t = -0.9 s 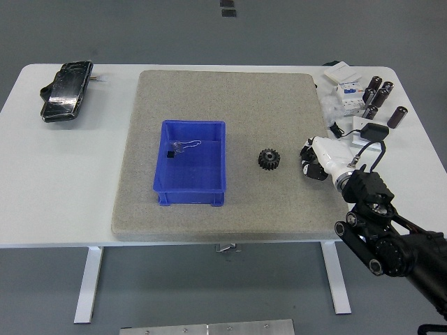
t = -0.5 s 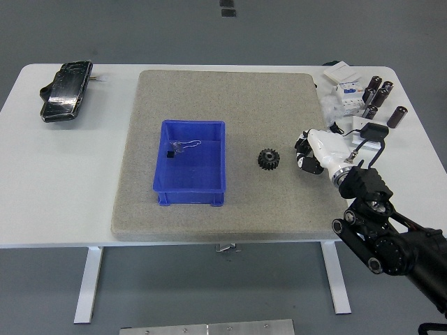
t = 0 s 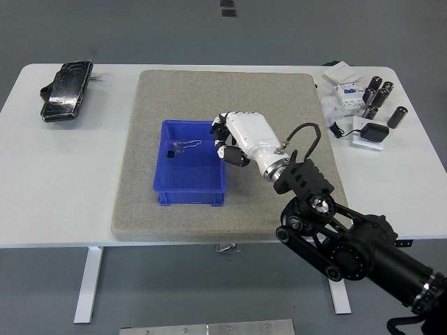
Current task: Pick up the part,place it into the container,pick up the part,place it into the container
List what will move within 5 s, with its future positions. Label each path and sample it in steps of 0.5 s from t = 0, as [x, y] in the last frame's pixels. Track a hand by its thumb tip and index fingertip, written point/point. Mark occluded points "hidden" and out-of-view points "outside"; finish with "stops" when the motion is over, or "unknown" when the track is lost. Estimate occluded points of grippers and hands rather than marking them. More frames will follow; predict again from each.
small black gear: [220, 139] hidden hidden [210, 186] [210, 186] [210, 186] [209, 187] [209, 187] hidden [208, 188] [208, 188]
large black gear: hidden hidden [269, 159] [269, 159] [269, 159] [267, 155] [250, 143] [203, 151] [199, 158] [201, 165] [201, 165]
white and black robot hand: [218, 145]/[212, 133] [196, 165]/[192, 133] [211, 163]/[213, 124] [260, 150]/[268, 121] [259, 169]/[265, 143] [262, 165]/[264, 143] [244, 155]/[244, 130] [200, 165]/[195, 135] [193, 172]/[188, 133] [216, 144]/[228, 101] [284, 121]/[302, 94]

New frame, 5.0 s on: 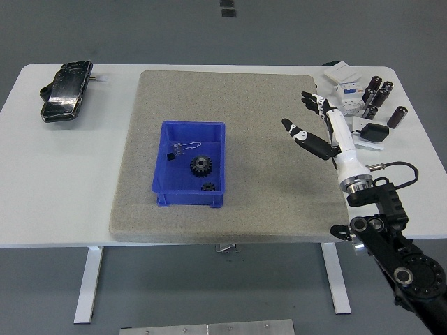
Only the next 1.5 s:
white and black robot hand: [284, 121]/[302, 94] [312, 119]/[330, 98] [322, 114]/[337, 97] [330, 112]/[345, 96]

